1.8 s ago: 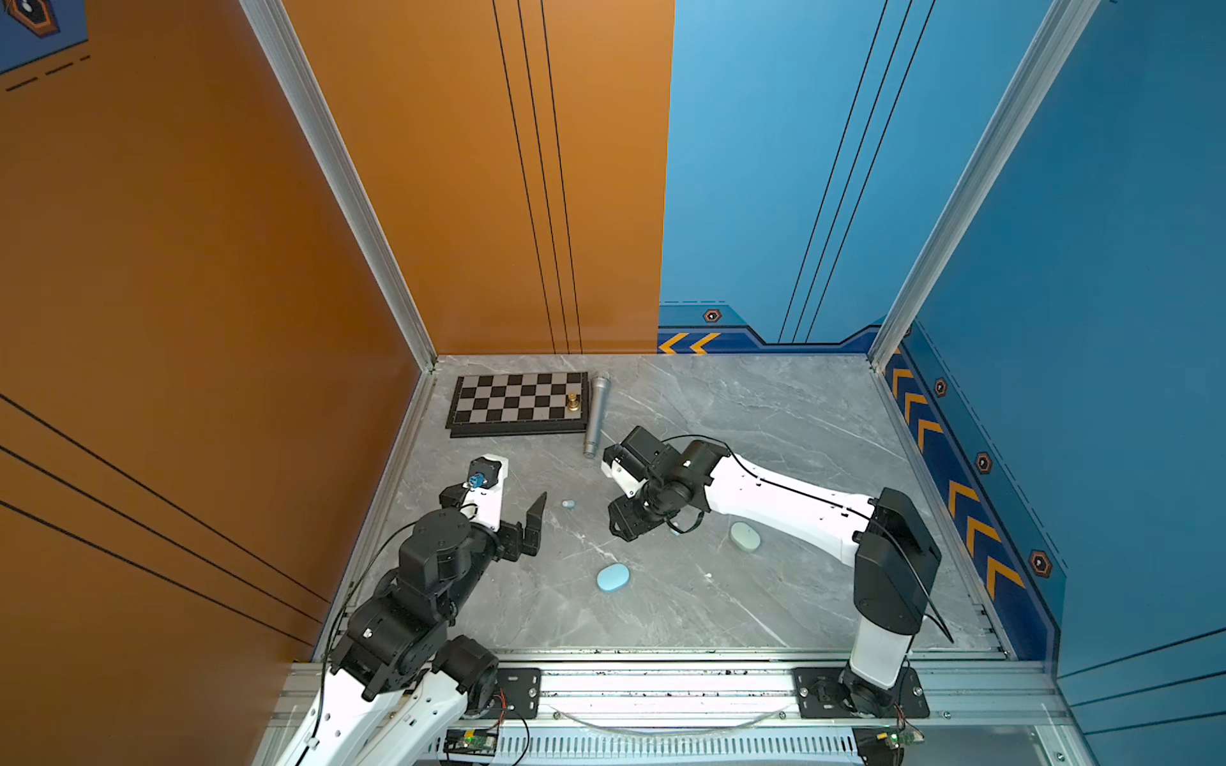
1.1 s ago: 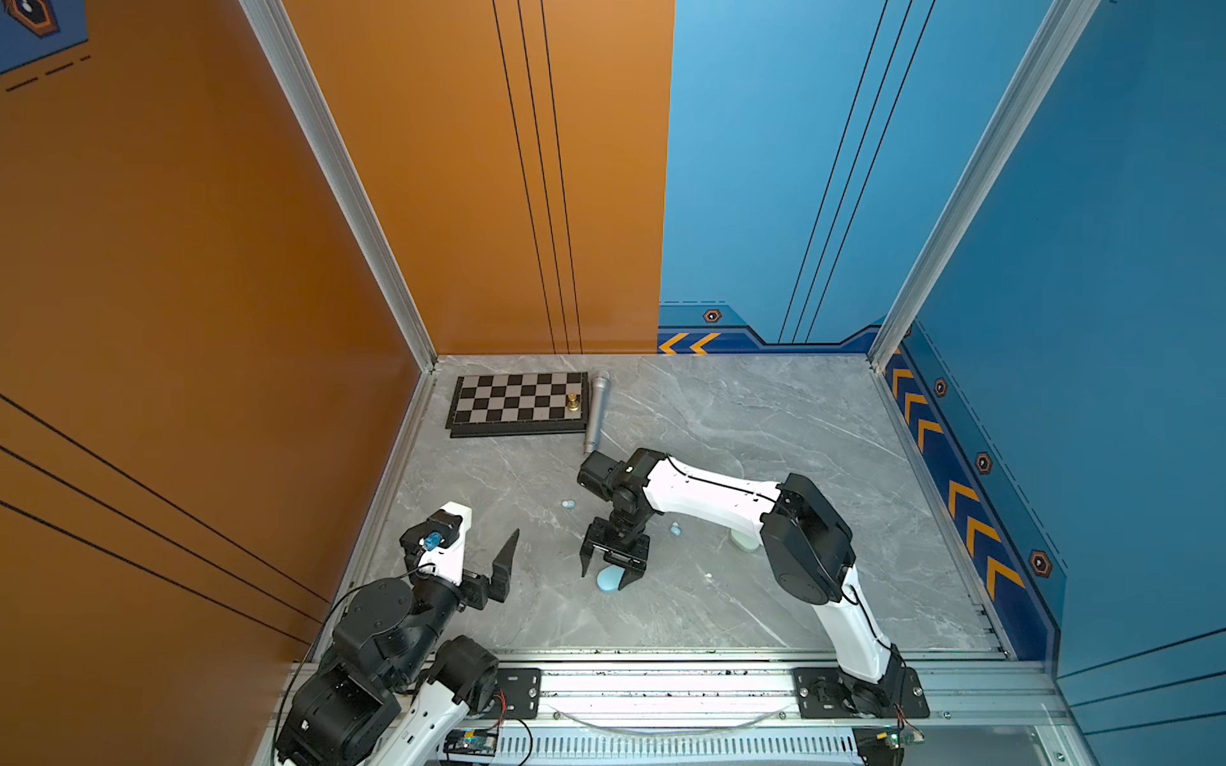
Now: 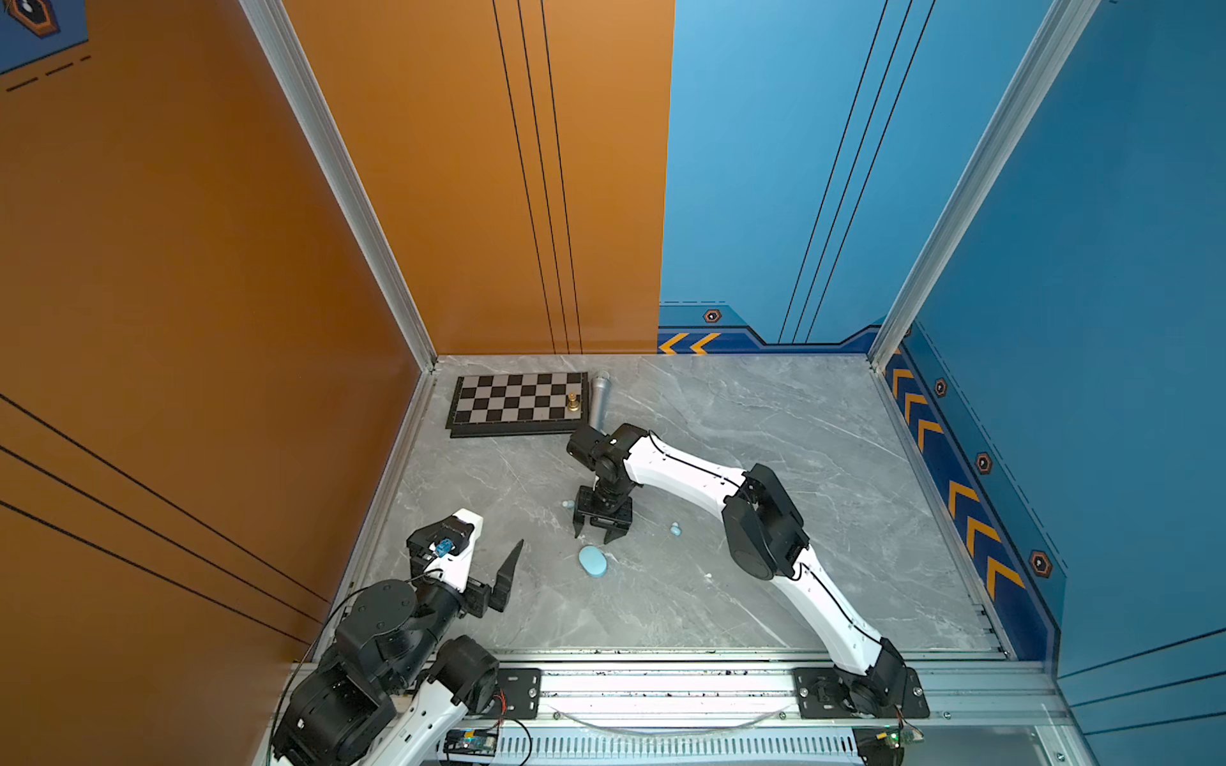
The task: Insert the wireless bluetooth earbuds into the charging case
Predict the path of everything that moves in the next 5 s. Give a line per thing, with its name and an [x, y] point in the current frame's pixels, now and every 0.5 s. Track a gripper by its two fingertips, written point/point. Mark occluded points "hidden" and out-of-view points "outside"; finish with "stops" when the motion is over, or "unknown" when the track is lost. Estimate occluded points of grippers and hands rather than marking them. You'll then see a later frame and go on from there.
light blue charging case: [592, 559] hidden hidden hidden hidden [600, 552] [625, 512] [641, 520] [658, 527] stops
robot's left gripper: [464, 514]/[522, 542] [468, 512]/[525, 542] [478, 501]/[532, 534] [479, 500]/[533, 533] [482, 499]/[536, 534] [490, 494]/[542, 529] [563, 489]/[598, 538] [623, 509]/[637, 550] [640, 514]/[649, 550] stops
robot's right gripper: [577, 536]/[604, 542] [570, 568]/[591, 539] [586, 568]/[605, 540] [583, 575]/[602, 549] [586, 575]/[601, 554] [590, 571]/[601, 555] [630, 520]/[635, 504] [664, 540]/[662, 520] [671, 540]/[668, 518] [662, 542]/[660, 521] [660, 540]/[658, 519]

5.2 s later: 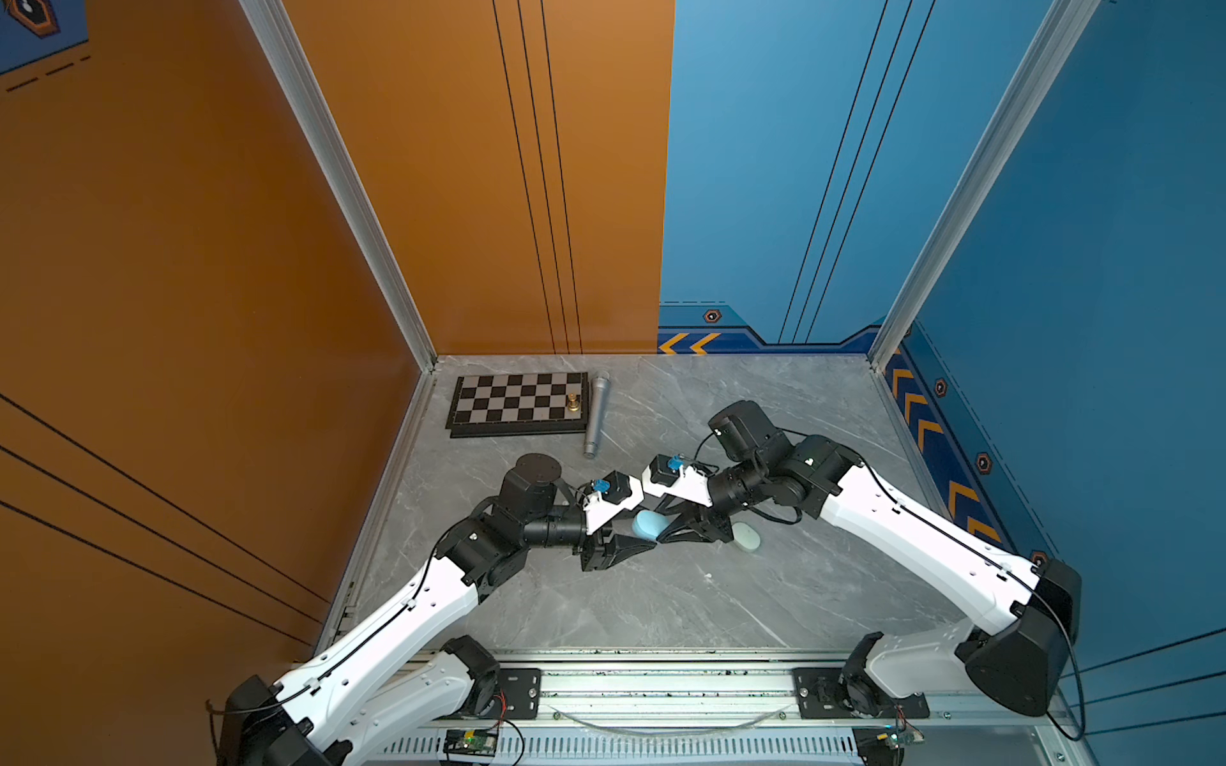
light blue charging case: [651, 525] [651, 523] [651, 523] [651, 522] [651, 519] [651, 516] [649, 511] hidden hidden [716, 511] [716, 512]
robot's left gripper: [648, 514]/[654, 545] [646, 515]/[652, 542] [644, 516]/[650, 542] [645, 518]/[650, 541] [645, 517]/[650, 540] [644, 513]/[649, 535] [642, 510]/[648, 532] [643, 513]/[646, 521] [638, 501]/[639, 504] [585, 413]/[631, 449] [595, 430]/[633, 469]
robot's right gripper: [659, 537]/[657, 516] [660, 536]/[658, 515] [659, 534]/[657, 513] [659, 533]/[657, 512] [658, 532]/[658, 511] [657, 526]/[657, 507] [655, 520]/[656, 500] [648, 516]/[656, 476] [653, 485]/[674, 445] [717, 384]/[744, 396] [719, 461]/[754, 455]

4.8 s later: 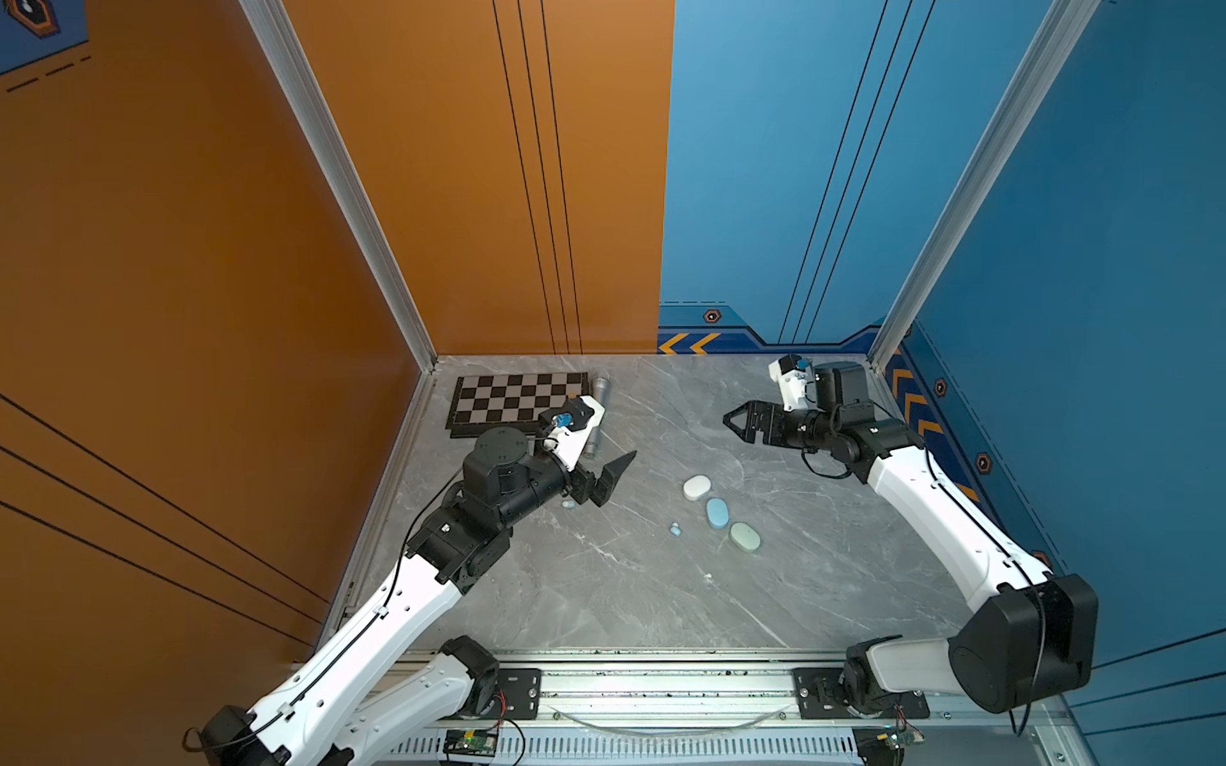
light blue charging case: [716, 511] [716, 513] [712, 508] [707, 502] [702, 495] [673, 449] [644, 391] [636, 385] [630, 383] [633, 379] [631, 400]
robot's left gripper: [590, 414]/[633, 453] [593, 451]/[629, 491] [587, 460]/[622, 499] [585, 462]/[619, 501] [589, 459]/[624, 494] [589, 447]/[626, 481] [605, 410]/[644, 433] [620, 387]/[650, 400] [623, 383]/[647, 392] [624, 379]/[638, 383] [619, 391]/[631, 397]
robot's right gripper: [725, 419]/[759, 425] [712, 514]/[747, 503] [704, 512]/[731, 506] [709, 513]/[730, 510] [700, 505]/[718, 504] [670, 451]/[683, 453] [644, 382]/[651, 396] [638, 374]/[642, 390] [634, 373]/[636, 389] [634, 367]/[635, 384] [650, 366]/[656, 393]

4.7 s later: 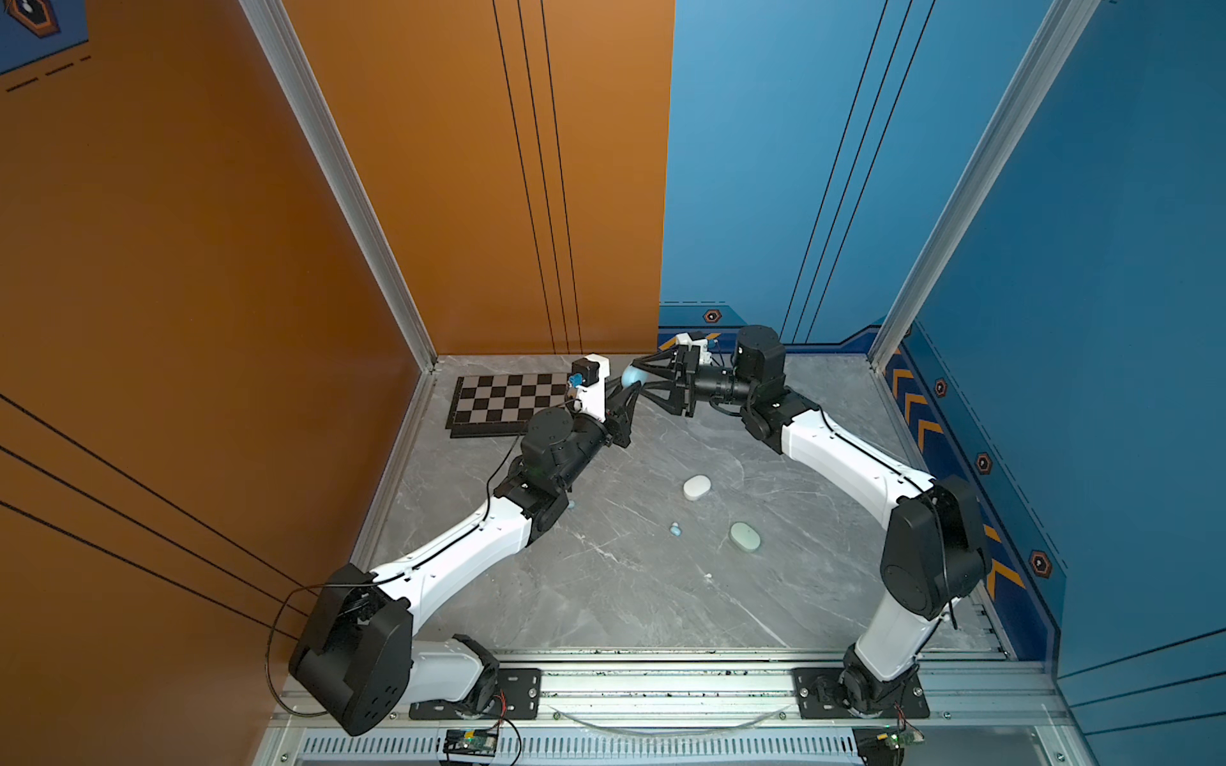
light blue charging case: [634, 377] [629, 415] [624, 453] [619, 490] [622, 492] [625, 493] [629, 489] [632, 498] [634, 510] stops
robot's left gripper: [626, 379]/[639, 383] [603, 411]/[614, 416] [599, 477]/[606, 476] [607, 494]/[612, 490] [610, 498]/[614, 494] [608, 498]/[615, 492] [591, 485]/[607, 509] [618, 509]/[628, 541] [627, 514]/[635, 540] stops
robot's right gripper: [634, 364]/[635, 387] [675, 387]/[685, 397] [677, 482]/[687, 449] [639, 513]/[641, 472] [625, 511]/[626, 483] [624, 508]/[625, 486] [634, 499]/[636, 479] [640, 526]/[638, 505] stops

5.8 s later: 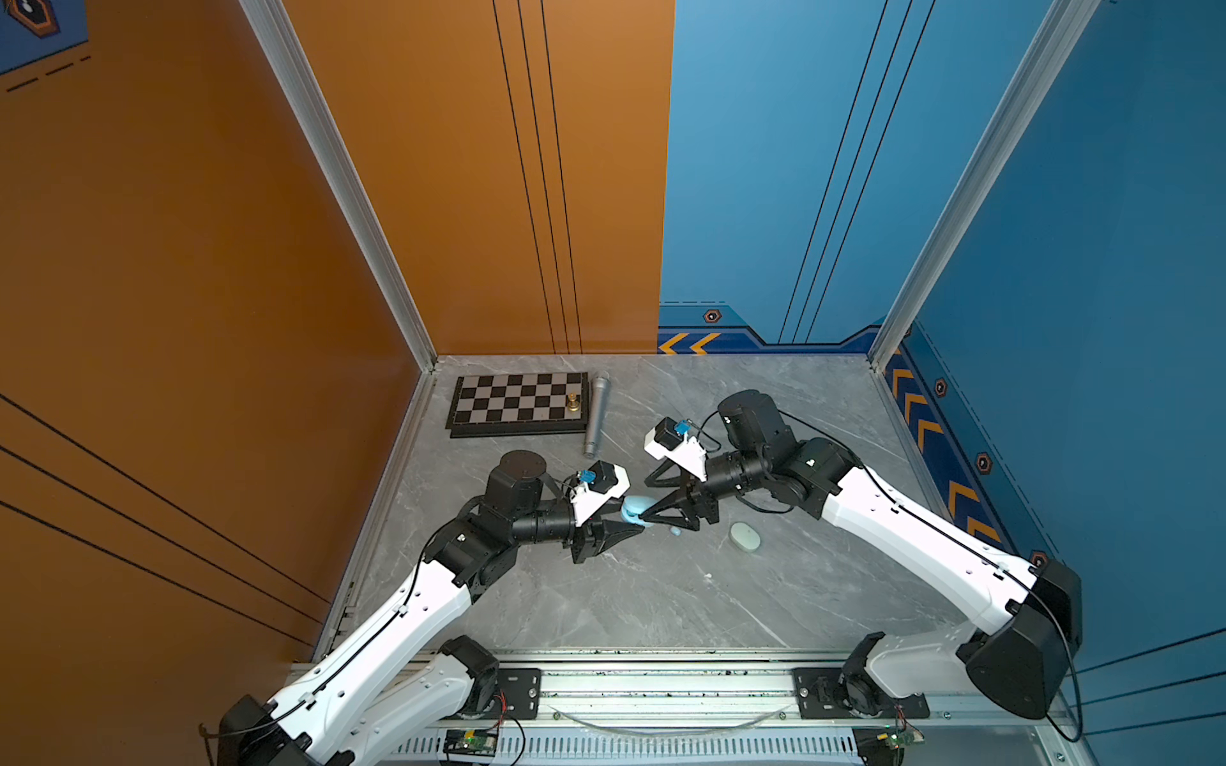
light blue charging case: [640, 509] [645, 497] [650, 486] [654, 477] [656, 469] [650, 468] [601, 467] [546, 480] [527, 496] stops
robot's left gripper: [636, 506]/[642, 528] [640, 499]/[647, 521] [645, 491]/[652, 512] [633, 473]/[647, 503] [642, 437]/[653, 461] [651, 448]/[653, 451] [578, 446]/[581, 449] [520, 469]/[524, 472] [511, 480]/[515, 482] stops
robot's right gripper: [643, 515]/[647, 484] [648, 494]/[653, 472] [656, 478]/[656, 475] [665, 465]/[666, 461] [664, 455]/[665, 451] [659, 455]/[661, 451] [661, 430]/[678, 411] [590, 481]/[607, 469] [562, 529]/[577, 507] [559, 515]/[571, 501] [563, 511]/[569, 504]

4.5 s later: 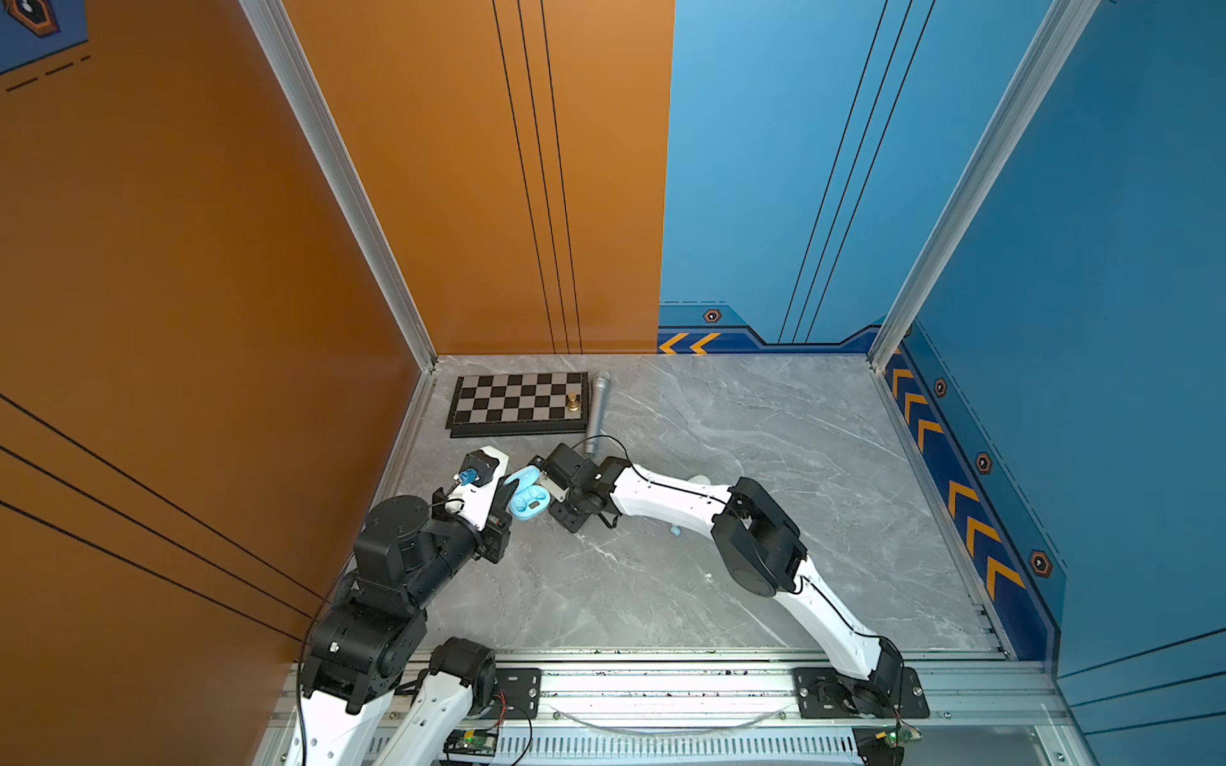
light blue charging case: [529, 494] [529, 494] [540, 498] [551, 503] [554, 505] [554, 510] [555, 511] [557, 511] [558, 511] [568, 506] [591, 493]
robot's left gripper: [512, 479]/[516, 481] [512, 478]/[516, 481] [530, 482]/[534, 484] [542, 486]/[545, 489] [540, 489]/[544, 492] [540, 495]/[543, 498] [542, 495]/[546, 498] [545, 495]/[549, 498] [546, 495]/[550, 498] [555, 495]/[558, 498] [584, 477]/[587, 479]
robot's right gripper: [559, 515]/[571, 501] [563, 511]/[569, 504] [617, 534]/[622, 527] [631, 547]/[637, 537] [621, 537]/[635, 524] [630, 549]/[644, 541] [638, 568]/[650, 561] [635, 563]/[646, 558] [636, 563]/[645, 559] [644, 548]/[650, 546] [638, 490]/[643, 490]

